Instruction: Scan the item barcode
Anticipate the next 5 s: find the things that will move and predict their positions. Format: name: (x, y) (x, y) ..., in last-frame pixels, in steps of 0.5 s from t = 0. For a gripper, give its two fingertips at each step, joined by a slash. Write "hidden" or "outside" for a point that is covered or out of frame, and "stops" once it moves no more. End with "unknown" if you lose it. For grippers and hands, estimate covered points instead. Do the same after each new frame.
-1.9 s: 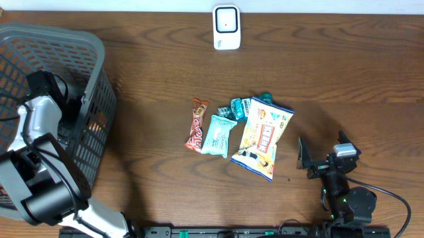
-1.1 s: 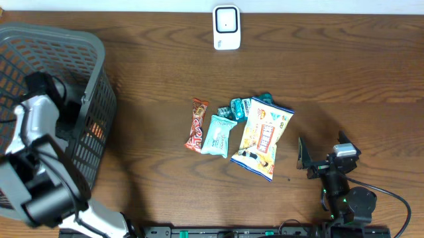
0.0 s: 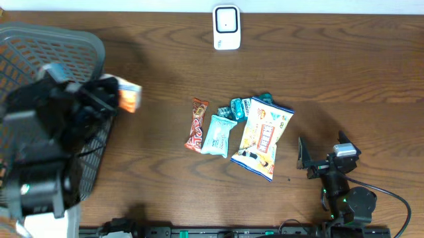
small orange packet: (123, 93) (218, 133) (250, 147) (253, 147) stops
robot's left gripper: (114, 87)/(118, 80) (208, 123)/(215, 119) (244, 136)/(254, 133) (246, 135)/(250, 134) (250, 138)/(251, 137) (255, 148)/(256, 148) (224, 91)/(259, 93) (110, 11)/(163, 10) (80, 14)/(134, 12) (61, 46)/(123, 47) (13, 83)/(83, 80)

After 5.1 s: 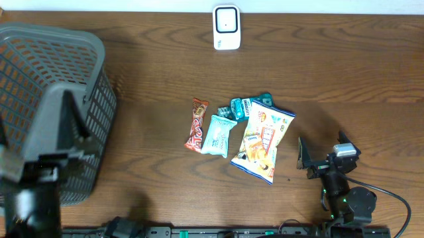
small orange packet: (254, 147) (254, 147) (254, 147) (254, 147) (254, 147) (254, 147) (254, 147) (254, 147) (253, 148) (247, 145) (240, 149)
robot's left gripper: (1, 92)/(73, 87) outside/(48, 215) outside outside outside outside outside outside outside outside outside
robot's right gripper: (301, 137)/(337, 132) (301, 137)/(337, 132) (298, 138)/(332, 131) (275, 158)/(297, 138) (287, 135)/(311, 123) (275, 111)/(296, 108) (280, 139)/(298, 165) (255, 141)/(265, 160) (253, 147)/(259, 159) (252, 152)/(252, 152) (241, 158)/(241, 159)

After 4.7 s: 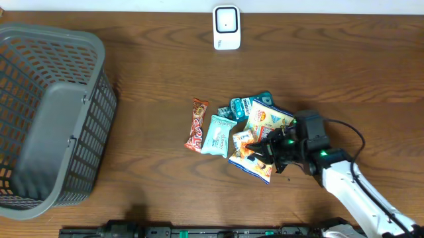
small orange packet: (244, 143) (237, 152) (240, 153) (249, 148) (257, 144) (258, 146) (255, 146) (248, 149) (247, 153) (247, 153) (248, 160)
robot's left gripper: outside outside (51, 150)/(109, 160) (50, 149)/(108, 158) (51, 148)/(109, 157) (51, 148)/(109, 157) (51, 148)/(109, 157) (54, 146)/(111, 154) (83, 127)/(127, 135) (117, 118)/(153, 124) (132, 135)/(164, 139)
robot's right gripper: (247, 149)/(247, 149) (240, 161)/(240, 161) (240, 160)/(241, 160) (256, 144)/(267, 153) (262, 147)/(271, 154) (266, 147)/(272, 153) (260, 152)/(260, 152) (254, 154)/(254, 154) stops

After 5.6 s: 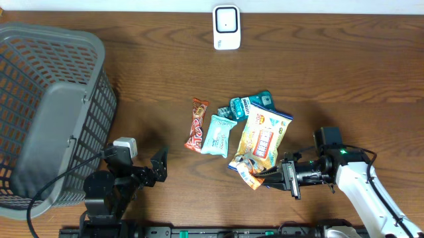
small orange packet: (250, 175) (250, 176) (250, 165) (247, 113) (241, 76) (236, 23) (227, 8) (227, 12) hidden hidden hidden
robot's right gripper: (256, 179)/(256, 179) (257, 180)/(257, 180) (257, 171)/(257, 171) (257, 112)/(257, 112) (254, 77)/(254, 77) (244, 23)/(244, 23) (235, 3)/(235, 3) (235, 11)/(235, 11) outside (420, 76)/(420, 76) outside

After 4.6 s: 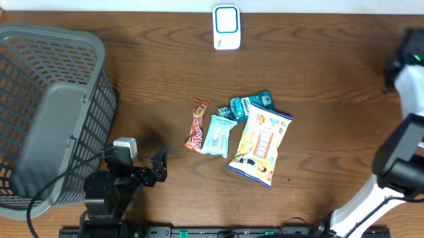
large yellow snack bag: (260, 143) (260, 143) (260, 143) (260, 143) (260, 143) (264, 144) (267, 145) (239, 130) (221, 131) (225, 137) (229, 134)
teal mouthwash bottle: (247, 106) (247, 106) (247, 106) (247, 106) (247, 106) (247, 106) (247, 106) (245, 102) (243, 99) stops
robot's right gripper: outside outside (373, 64)/(389, 94) (240, 110)/(273, 119) (243, 137)/(269, 144) (251, 143)/(265, 147) (259, 148)/(259, 148) (230, 130)/(230, 130) (210, 137)/(210, 137) (225, 134)/(232, 136) (229, 136)/(229, 136)

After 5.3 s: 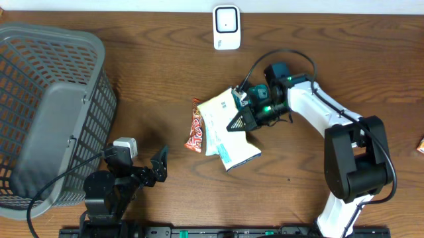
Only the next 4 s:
large yellow snack bag: (228, 129) (237, 130) (238, 137) (244, 137) (252, 107) (268, 78) (272, 40) (258, 20) (250, 26)
robot's right gripper: (228, 128)/(228, 128) (235, 131)/(235, 131) (239, 139)/(239, 139) (247, 152)/(247, 152) (249, 100)/(249, 100) (276, 86)/(276, 86) (270, 46)/(270, 46) (255, 18)/(255, 18) (248, 29)/(248, 29)

